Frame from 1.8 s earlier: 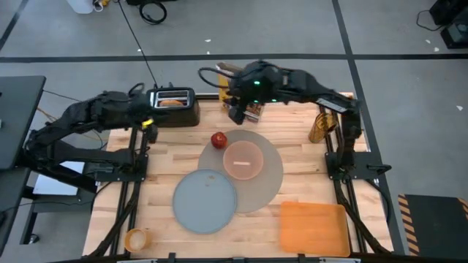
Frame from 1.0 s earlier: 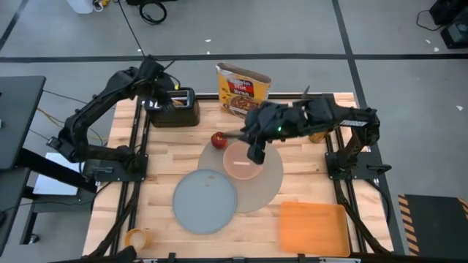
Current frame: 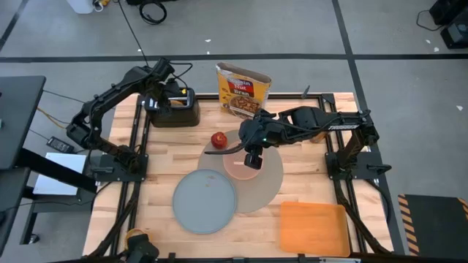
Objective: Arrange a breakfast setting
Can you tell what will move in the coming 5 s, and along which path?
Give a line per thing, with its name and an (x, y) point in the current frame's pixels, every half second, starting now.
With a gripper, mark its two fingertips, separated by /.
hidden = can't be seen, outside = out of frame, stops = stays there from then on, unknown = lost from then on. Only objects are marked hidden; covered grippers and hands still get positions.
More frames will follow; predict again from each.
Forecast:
bagel half: (172, 107) (172, 107) (173, 104) (167, 99) (181, 118) (192, 158) (197, 197) (199, 214) (200, 208) (200, 200) (200, 200)
robot's left gripper: (167, 100)/(168, 105) (169, 102)/(169, 103) (167, 100)/(167, 101) (157, 97)/(158, 98) (172, 116)/(173, 117) (184, 151)/(185, 152) (192, 197)/(192, 199) (195, 212)/(195, 214) (194, 197)/(194, 198) (193, 186)/(195, 192) (186, 202)/(187, 209)
robot's right gripper: (240, 144)/(242, 137) (243, 140)/(245, 133) (247, 129)/(248, 121) (249, 124)/(250, 116) (249, 124)/(250, 116) (245, 154)/(246, 147) (235, 208)/(236, 201) (235, 213)/(236, 206) (233, 210)/(234, 203) (230, 201)/(231, 194) (231, 197)/(232, 189)

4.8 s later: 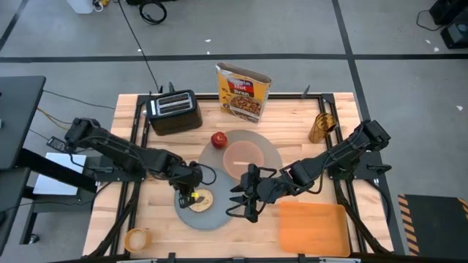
small orange cup: (138, 240) hidden hidden hidden hidden hidden hidden hidden hidden hidden (227, 183)
robot's left gripper: (190, 190)/(192, 196) (166, 235)/(166, 242) outside (135, 248)/(139, 252) (138, 244)/(148, 249) (140, 240)/(146, 243) (142, 244)/(144, 245) (149, 237)/(149, 238) (193, 201)/(193, 202) (212, 191)/(212, 192) (218, 190)/(218, 191)
robot's right gripper: (230, 199)/(231, 192) (231, 198)/(232, 191) (230, 196)/(231, 189) (231, 201)/(230, 194) (238, 210)/(235, 202) (238, 207)/(236, 200) (238, 206)/(236, 199) (240, 202)/(237, 194) (255, 195)/(254, 185) (237, 207)/(235, 188) (230, 190)/(226, 169)

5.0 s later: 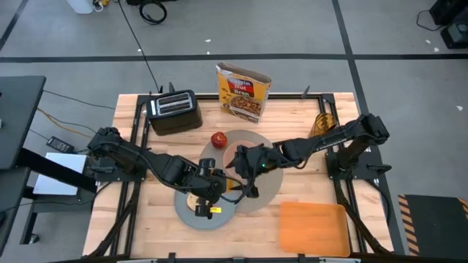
small orange cup: (227, 183) (231, 181) (233, 180) (235, 180) (258, 169) (276, 162) (281, 152) (274, 140) (269, 135) (263, 134) (263, 135)
robot's left gripper: (218, 190)/(218, 191) (227, 188)/(227, 188) (228, 188)/(228, 190) (223, 183)/(223, 190) (215, 184)/(216, 193) (218, 174)/(221, 181) (220, 177)/(224, 183) (227, 174)/(230, 180) stops
robot's right gripper: (230, 190)/(226, 169) (227, 194)/(224, 176) (225, 192)/(223, 177) (229, 195)/(227, 179) (253, 182)/(254, 166) (267, 170)/(272, 156) (270, 157)/(279, 147) (263, 145)/(271, 135) (257, 138)/(265, 129) (253, 139)/(258, 129) (252, 141)/(259, 128)

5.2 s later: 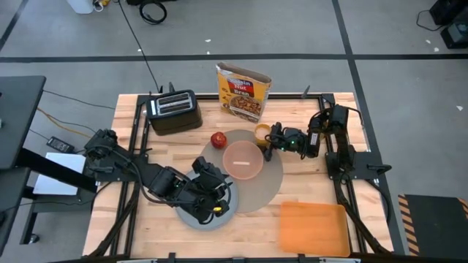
yellow cereal box: (243, 93) (243, 93) (243, 93) (243, 93) (243, 93) (243, 93) (242, 92) (244, 87) (247, 74) (251, 85) (257, 108)
robot's left gripper: (229, 176)/(232, 182) (228, 176)/(232, 182) (228, 174)/(232, 180) (228, 173)/(231, 179) (226, 167)/(230, 173) (215, 142)/(219, 148) (175, 109)/(180, 117) (163, 99)/(166, 111) (181, 107)/(186, 117) (189, 97)/(195, 110) (225, 109)/(228, 124)
robot's right gripper: (252, 144)/(258, 131) (259, 147)/(264, 134) (265, 152)/(270, 138) (272, 160)/(276, 145) (286, 156)/(288, 142) (272, 122)/(279, 106) (255, 99)/(263, 87) (247, 94)/(250, 88) (255, 68)/(255, 67) (269, 78)/(269, 78) (274, 92)/(274, 91)

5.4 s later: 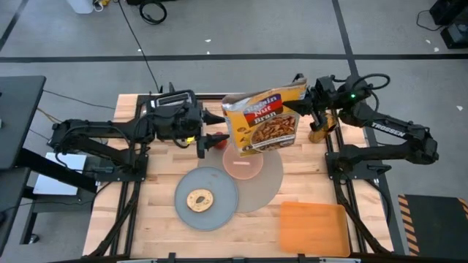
yellow cereal box: (265, 118) (264, 116) (262, 114) (254, 104) (229, 85) (213, 66) (222, 64) (234, 69) (242, 69) (262, 75) (283, 118)
robot's left gripper: (228, 120)/(230, 136) (237, 123)/(241, 137) (243, 124)/(246, 133) (240, 122)/(240, 123) (210, 100)/(210, 100) (200, 90)/(201, 91) (215, 91)/(215, 91) (232, 99)/(232, 99) (234, 99)/(234, 101) (216, 103)/(219, 113) (205, 121)/(209, 127)
robot's right gripper: (283, 100)/(283, 100) (285, 105)/(285, 104) (281, 100)/(281, 100) (281, 96)/(280, 92) (293, 90)/(291, 76) (266, 104)/(263, 88) (262, 94)/(258, 79) (271, 85)/(266, 73) (271, 83)/(268, 75) (294, 82)/(291, 75) (315, 119)/(311, 112)

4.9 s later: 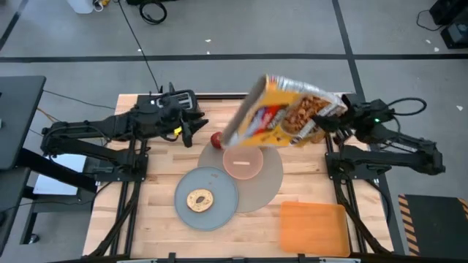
yellow cereal box: (282, 113) (291, 135) (284, 140) (274, 141) (268, 146) (263, 152) (259, 153) (258, 151) (259, 147) stops
robot's left gripper: (206, 115)/(209, 121) (209, 140)/(214, 144) (214, 154)/(219, 159) (213, 155)/(218, 160) (210, 156)/(215, 161) (207, 153)/(212, 158) (207, 153)/(212, 158) (211, 153)/(215, 157) (227, 146)/(230, 153) (238, 147)/(241, 155) (240, 142)/(244, 152)
robot's right gripper: (311, 113)/(307, 106) (317, 134)/(314, 127) (305, 137)/(304, 129) (296, 137)/(294, 128) (289, 140)/(287, 131) (284, 142)/(281, 134) (281, 145)/(277, 138) (280, 142)/(277, 134) stops

